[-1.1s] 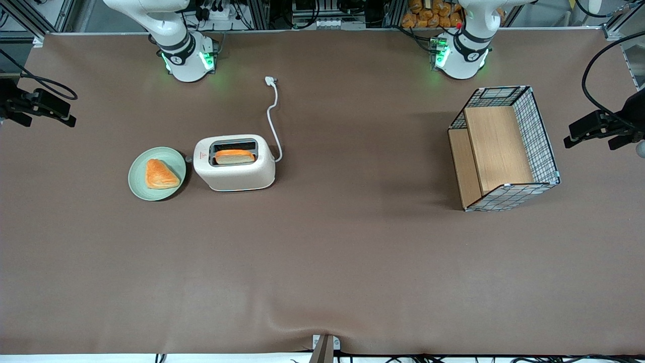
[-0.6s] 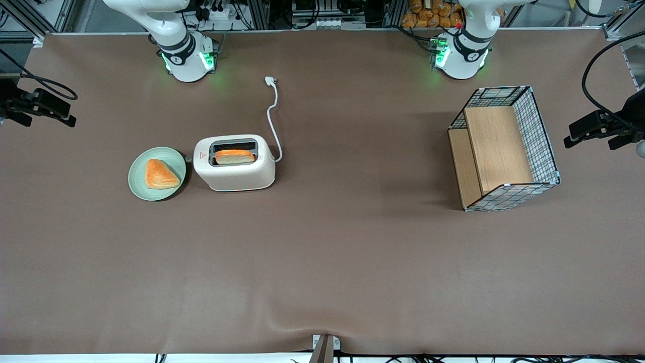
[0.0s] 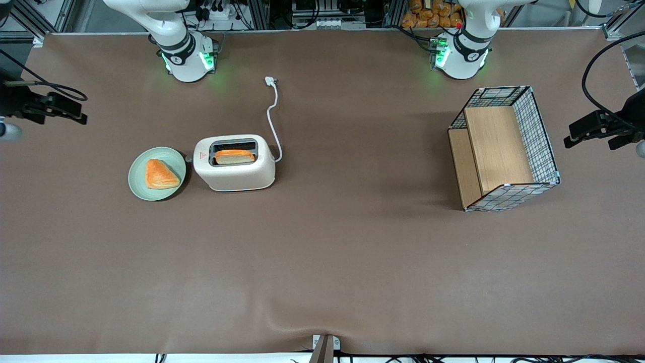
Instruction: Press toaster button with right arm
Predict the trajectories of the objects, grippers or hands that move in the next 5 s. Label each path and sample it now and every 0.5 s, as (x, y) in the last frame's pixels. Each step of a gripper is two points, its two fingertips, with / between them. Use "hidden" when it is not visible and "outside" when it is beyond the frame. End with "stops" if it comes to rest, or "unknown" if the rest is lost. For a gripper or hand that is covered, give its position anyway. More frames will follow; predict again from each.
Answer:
left gripper: (86, 123)/(87, 116) (130, 129)/(130, 123) (159, 142)/(159, 137) (178, 155)/(177, 150) (190, 162)/(189, 157) (193, 165)/(192, 160) (193, 168)/(192, 163) (193, 169)/(192, 165) (187, 172)/(186, 167) (173, 175)/(172, 170) (141, 176)/(140, 170)

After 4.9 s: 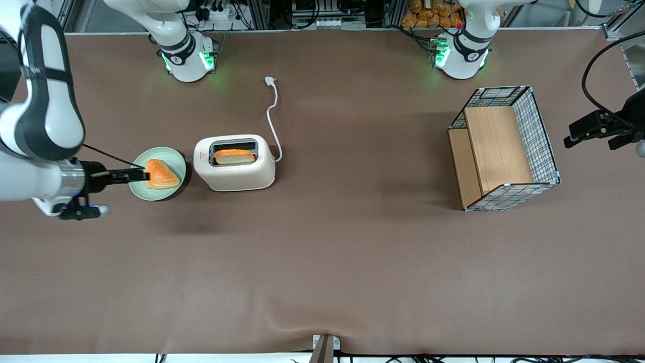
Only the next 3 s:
left gripper: (150, 178)/(149, 172) (119, 169)/(118, 162) (95, 157)/(95, 149) (80, 147)/(81, 139) (77, 143)/(78, 135) stops

